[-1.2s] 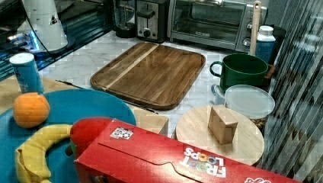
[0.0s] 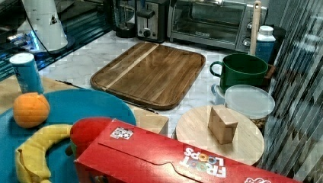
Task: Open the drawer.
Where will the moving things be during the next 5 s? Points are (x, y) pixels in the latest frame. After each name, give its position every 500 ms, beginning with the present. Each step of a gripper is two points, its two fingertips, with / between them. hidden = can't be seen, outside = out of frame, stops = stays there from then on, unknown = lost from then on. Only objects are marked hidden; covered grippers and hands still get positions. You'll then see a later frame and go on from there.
wooden drawer with black handle: (79, 126) (79, 126) (79, 126) (79, 126) (79, 126) (79, 126) (79, 126) (79, 126) (79, 126) (81, 125) (90, 116)
black robot gripper: outside outside (123, 38)/(146, 31) (103, 50)/(130, 42) (91, 60)/(122, 50) (93, 71)/(123, 61) (95, 85)/(123, 76) (97, 98)/(124, 90) (97, 107)/(124, 99) (97, 105)/(126, 98) (109, 96)/(135, 90)

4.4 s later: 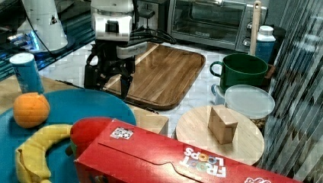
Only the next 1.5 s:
wooden drawer with black handle: (79, 126) (88, 118) (97, 109) (116, 94)
black robot gripper: (95, 106)/(124, 99) (107, 98)/(134, 91) (119, 90)/(143, 84) (137, 75)/(157, 71)

